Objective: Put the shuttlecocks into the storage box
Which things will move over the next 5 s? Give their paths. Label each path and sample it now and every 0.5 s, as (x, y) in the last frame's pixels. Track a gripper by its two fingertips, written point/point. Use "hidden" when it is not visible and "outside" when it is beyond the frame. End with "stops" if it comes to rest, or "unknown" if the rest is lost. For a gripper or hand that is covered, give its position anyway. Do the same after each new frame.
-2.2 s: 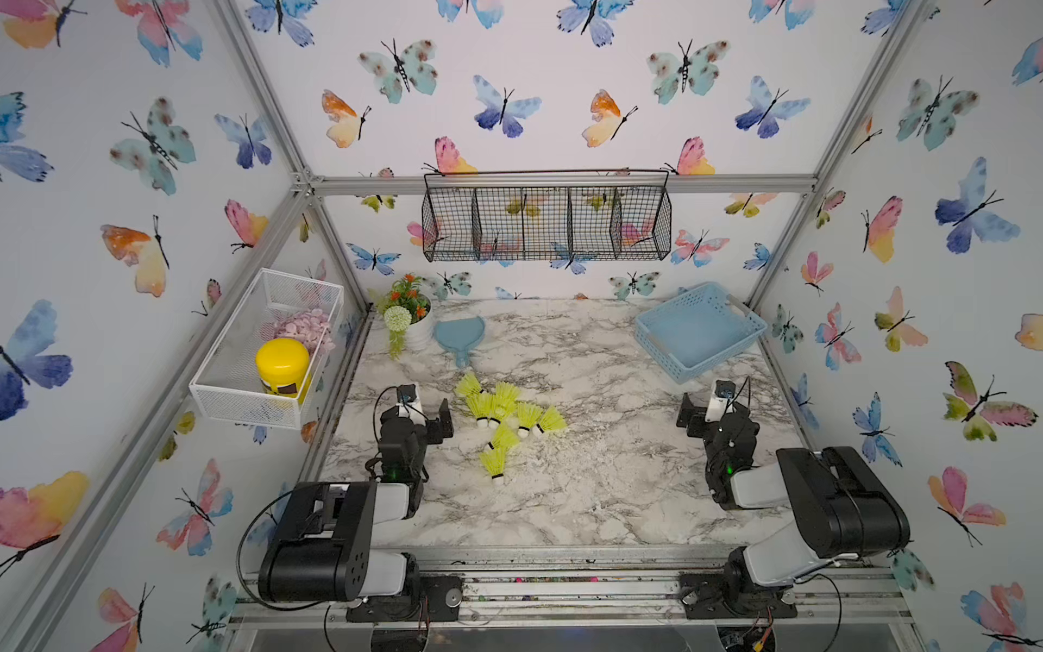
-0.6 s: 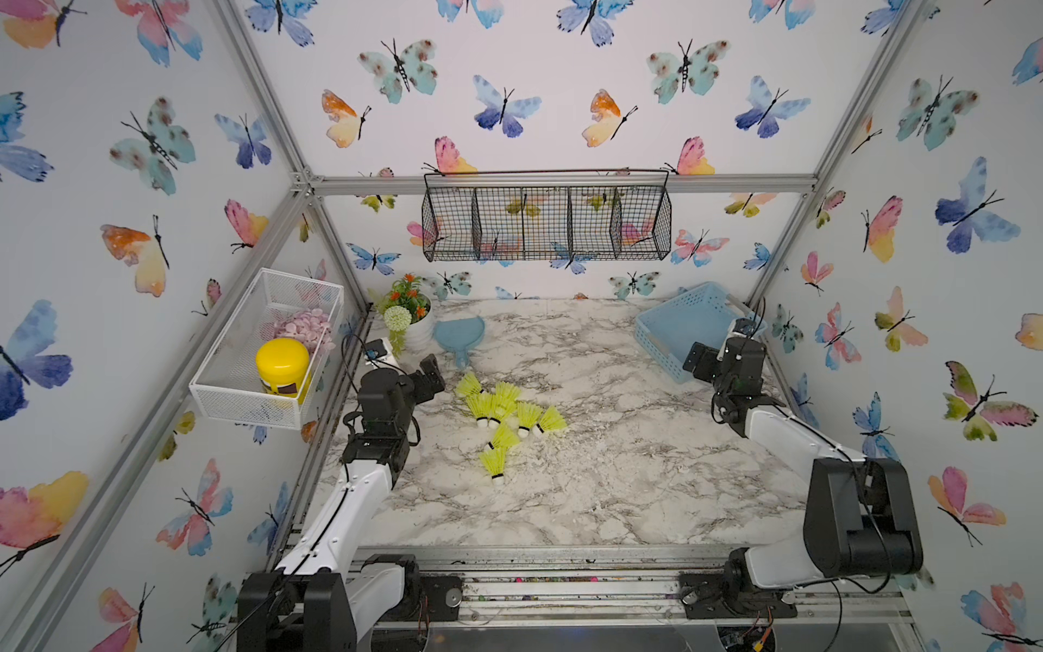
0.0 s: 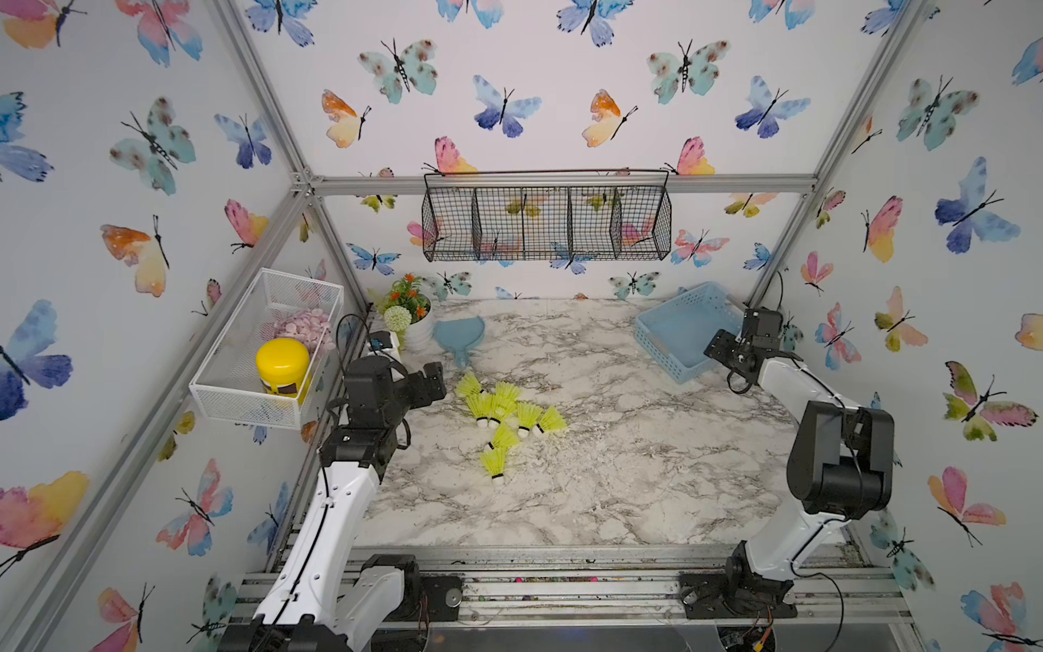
light blue storage basket: (697, 331) (697, 331) (688, 333) (664, 349) (635, 377) (613, 394) (601, 397) (592, 399) stops
left gripper: (435, 365)/(440, 367) (437, 375)/(442, 377) (437, 375)/(442, 377) (437, 377)/(442, 378) (438, 378)/(443, 379) (442, 382)/(448, 384) (450, 390)/(459, 395) (458, 397)/(469, 406) (462, 394)/(471, 407) (460, 370)/(467, 385) (463, 371)/(468, 383)
right gripper: (719, 333)/(706, 350) (712, 336)/(701, 354) (706, 348)/(702, 357) (699, 360)/(696, 368) (675, 385)/(672, 392) (656, 401)/(654, 407) (645, 404)/(643, 411) (640, 402)/(638, 412) (651, 392)/(646, 405) stops

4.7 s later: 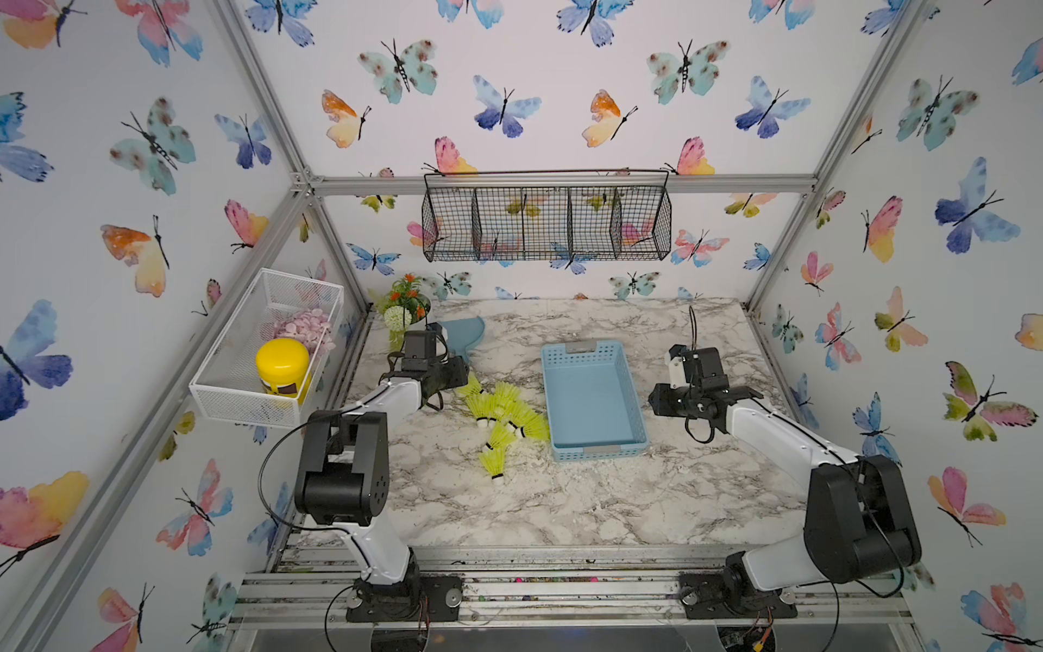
yellow shuttlecock: (469, 388) (470, 390) (468, 391) (474, 380) (508, 363) (550, 363) (557, 360) (561, 367) stops
left gripper: (461, 365)/(468, 380) (464, 374)/(469, 385) (463, 380)/(467, 387) (468, 369)/(470, 374) (504, 347)/(505, 352) (548, 344)/(548, 349) (555, 342)/(555, 347) (559, 349)/(559, 354) (560, 361)/(560, 364) (560, 369)/(560, 373) (561, 372)/(561, 375)
right gripper: (654, 391)/(649, 404) (653, 392)/(649, 405) (652, 392)/(648, 405) (647, 382)/(640, 395) (629, 360)/(616, 375) (577, 368)/(569, 384) (574, 365)/(561, 382) (569, 373)/(562, 381) (570, 376)/(563, 384) (570, 379)/(564, 387) (580, 372)/(569, 385)

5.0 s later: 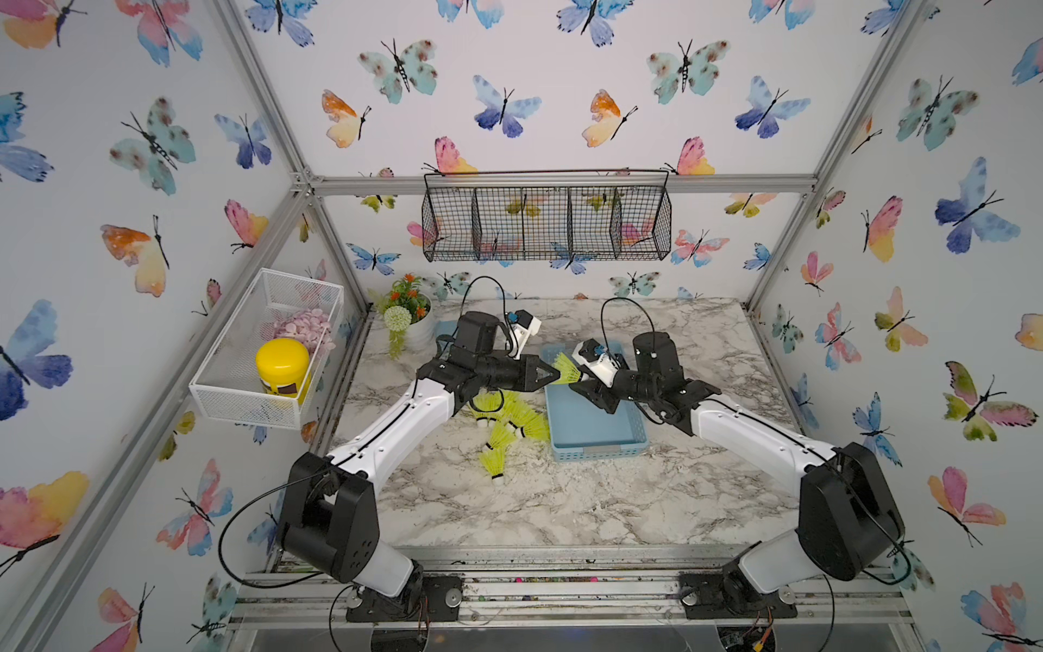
yellow shuttlecock: (567, 370) (579, 367) (590, 365) (595, 362) (597, 366) stops
left gripper: (561, 372)/(561, 375) (574, 363)/(574, 367) (585, 360)/(585, 365) (593, 355)/(593, 360) (597, 359)/(596, 364) (600, 360)/(599, 364) (603, 360)/(601, 365) (599, 351)/(604, 358) (591, 324)/(596, 333) (528, 350)/(535, 360) (513, 368)/(519, 380)
right gripper: (580, 372)/(569, 385) (619, 364)/(608, 375) (639, 380)/(631, 388) (637, 403)/(629, 412) (635, 411)/(627, 422) (634, 413)/(625, 424) (632, 416)/(624, 425) (633, 414)/(625, 424) (641, 407)/(632, 417) (644, 394)/(636, 401) (644, 392)/(636, 399)

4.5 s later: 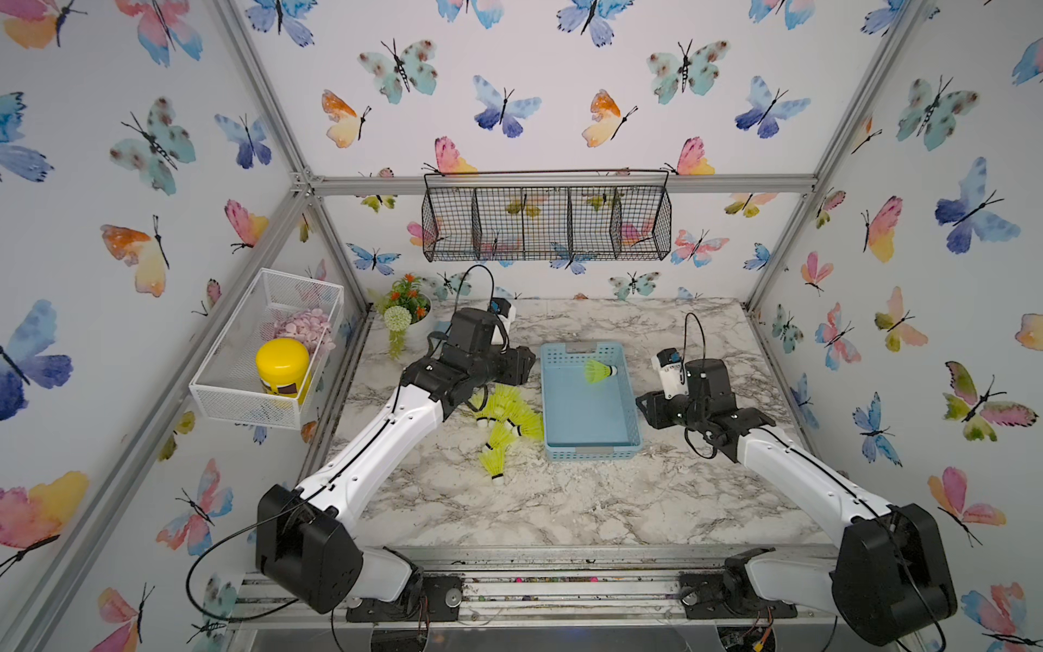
yellow shuttlecock: (482, 407) (482, 407) (482, 407) (482, 407) (482, 405) (482, 391) (498, 356) (530, 351) (534, 352) (539, 352) (553, 360)
left gripper: (528, 350)/(535, 360) (513, 368)/(519, 380) (498, 385)/(503, 399) (482, 403)/(487, 419) (482, 402)/(486, 412) (483, 386)/(487, 394) (502, 353)/(508, 358) (535, 349)/(540, 354) (539, 350)/(544, 355) (544, 350)/(549, 355) (540, 343)/(549, 347)
right gripper: (644, 394)/(636, 401) (644, 392)/(636, 399) (645, 390)/(637, 397) (645, 388)/(637, 394) (643, 389)/(635, 396) (631, 385)/(622, 392) (583, 367)/(570, 378) (544, 365)/(531, 379) (544, 362)/(533, 377) (547, 365)/(541, 375) (557, 372)/(552, 379)

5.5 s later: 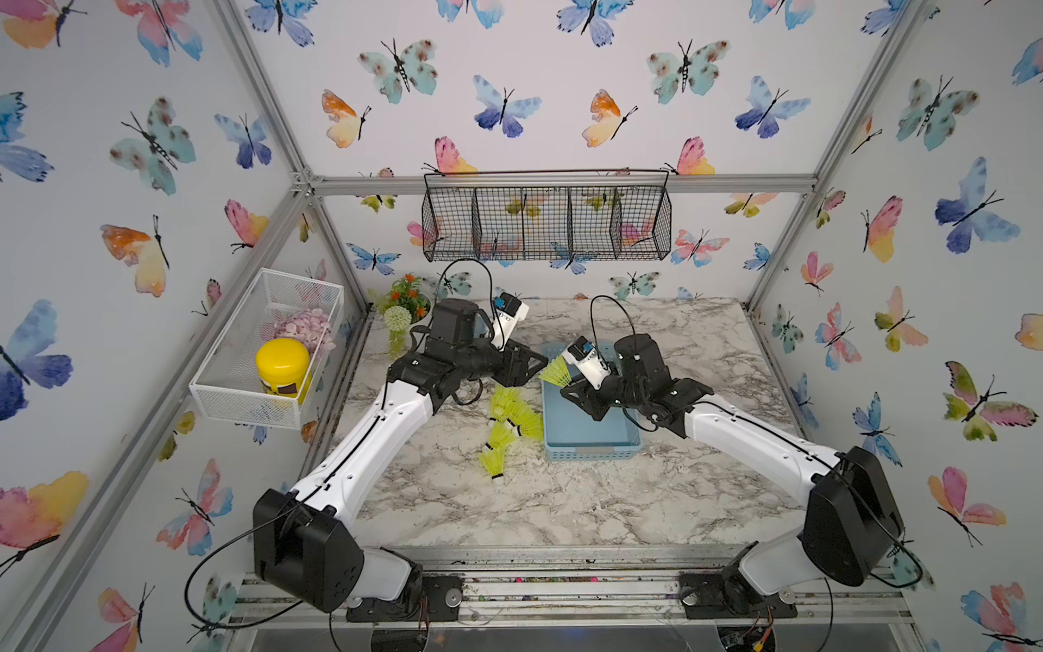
left gripper: (543, 357)/(548, 362) (554, 377)/(556, 380) (553, 368)/(554, 372) (553, 360)/(553, 365) (560, 356)/(560, 361) (566, 359)/(566, 364) stops
right gripper: (566, 385)/(561, 391) (566, 390)/(559, 396) (594, 386)/(587, 392) (622, 383)/(615, 387) (639, 383)/(632, 386) (641, 385)/(634, 388) stops

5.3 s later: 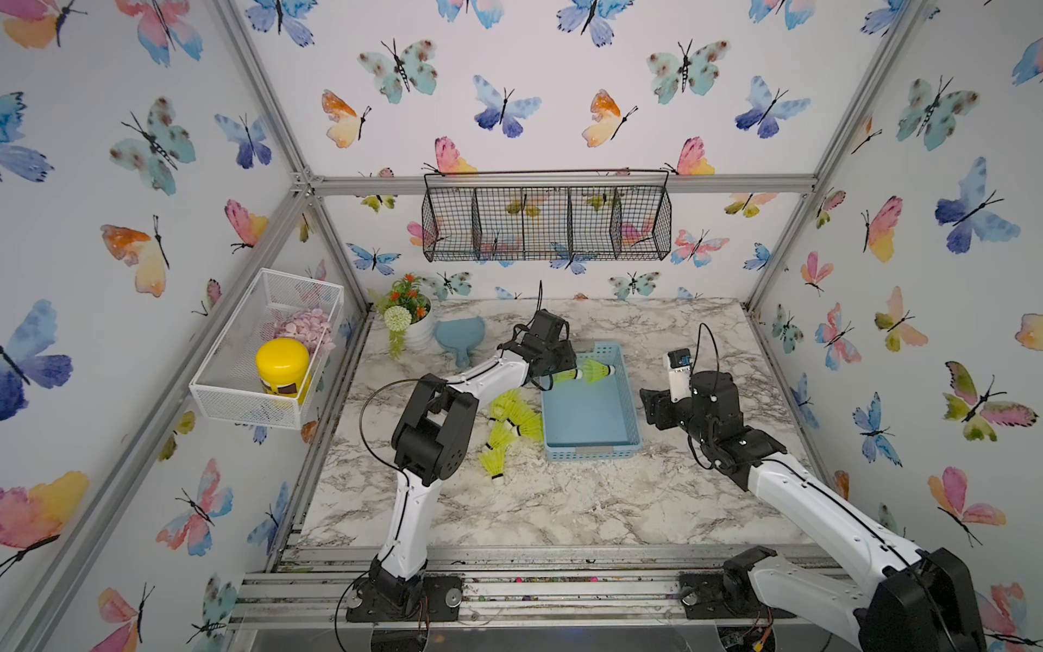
yellow shuttlecock: (494, 465) (494, 465) (494, 465) (494, 465) (494, 465) hidden hidden (487, 425) (501, 388) (526, 373) (539, 370)
left gripper: (574, 357)/(574, 365) (562, 346)/(562, 355) (508, 373)/(508, 390) (497, 423)/(500, 443) (496, 452)/(502, 470) (496, 457)/(504, 471) (492, 443)/(500, 454) (488, 429)/(496, 437) (504, 386)/(510, 393) (530, 371)/(535, 376) (544, 367)/(549, 373)
right gripper: (645, 390)/(641, 393) (647, 390)/(642, 393) (639, 391)/(631, 394) (639, 393)/(632, 396) (639, 393)/(632, 396) (637, 394)/(630, 398) (633, 396)/(623, 401) (628, 399)/(617, 405) (602, 393)/(584, 409) (569, 387)/(555, 402) (554, 378)/(541, 393)

